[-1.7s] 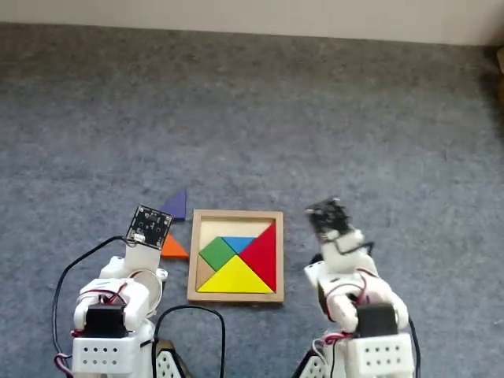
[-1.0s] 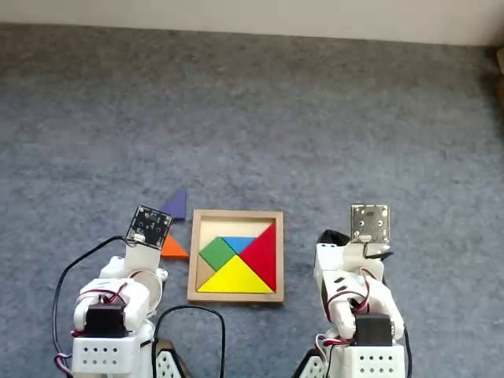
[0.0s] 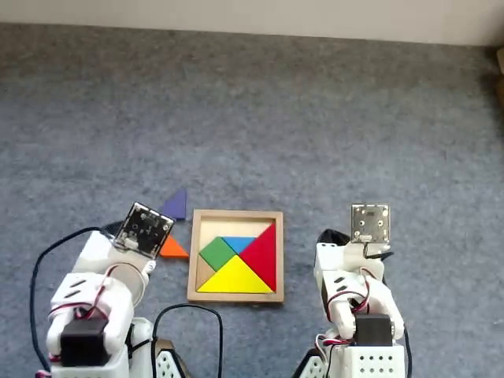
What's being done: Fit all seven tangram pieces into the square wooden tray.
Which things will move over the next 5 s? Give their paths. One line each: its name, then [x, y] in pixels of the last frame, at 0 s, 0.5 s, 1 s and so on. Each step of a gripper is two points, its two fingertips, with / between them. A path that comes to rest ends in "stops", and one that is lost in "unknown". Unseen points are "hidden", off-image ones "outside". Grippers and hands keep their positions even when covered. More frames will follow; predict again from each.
orange parallelogram piece: [161, 246] [161, 246] [161, 246] [161, 246] [161, 246] [161, 246] [161, 252] [151, 271] [149, 275] [149, 275] [149, 270]
left gripper: [130, 237]/[137, 242] [133, 235]/[155, 255] [142, 233]/[161, 261] [155, 232]/[158, 263] [165, 235]/[169, 266] [163, 234]/[168, 266] [155, 242]/[171, 263] [153, 234]/[168, 250] [146, 250]/[167, 272] [140, 269]/[164, 293] [141, 264]/[158, 281]

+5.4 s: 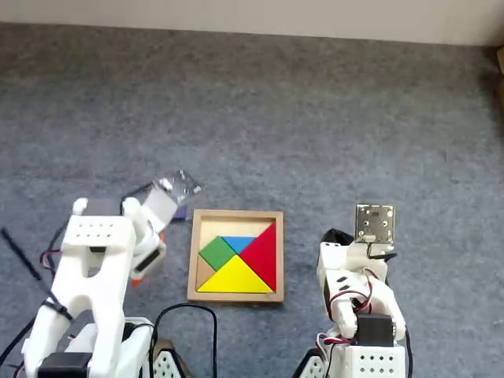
orange parallelogram piece: [147, 259] [179, 248] [210, 237] [239, 226] stops
purple triangle piece: [174, 209] hidden hidden hidden hidden [174, 209] [174, 209] [173, 209] [171, 208] [166, 206] [164, 201]
left gripper: [139, 253]/[157, 269] [173, 241]/[184, 260] [207, 229]/[211, 250] [238, 217]/[238, 238] [244, 215]/[243, 242] [214, 194]/[223, 218] [175, 190]/[192, 213] [163, 193]/[181, 217] [159, 196]/[176, 221] [160, 196]/[176, 222] [160, 194]/[175, 217]

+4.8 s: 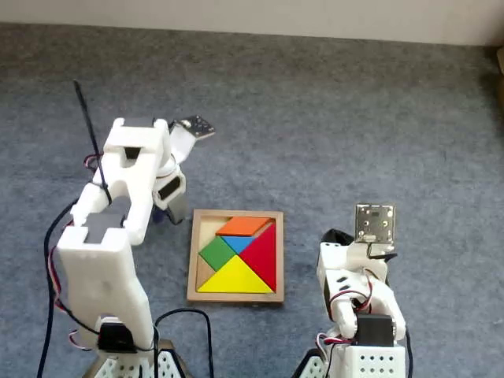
purple triangle piece: [163, 204] [165, 198] [191, 211] [210, 227] stops
left gripper: [160, 196]/[176, 223] [161, 191]/[173, 209] [190, 205]/[202, 224] [208, 218]/[225, 238] [207, 215]/[224, 232] [205, 211]/[215, 221] [203, 215]/[211, 225] [206, 223]/[214, 233] [201, 231]/[209, 240] [177, 240]/[185, 246] [145, 247]/[152, 251]

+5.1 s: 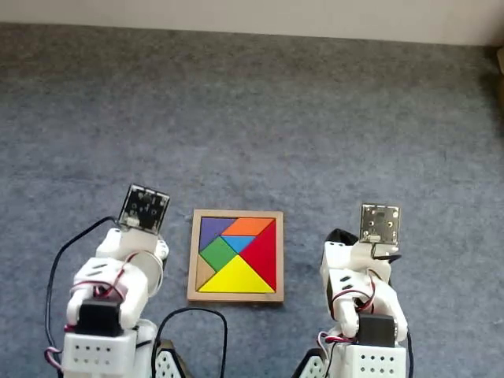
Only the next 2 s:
left gripper: [139, 249]/[146, 252] [132, 251]/[139, 254] [135, 265]/[142, 268] stops
right gripper: [355, 240]/[362, 242] [355, 240]/[362, 242] [350, 268]/[358, 269] stops

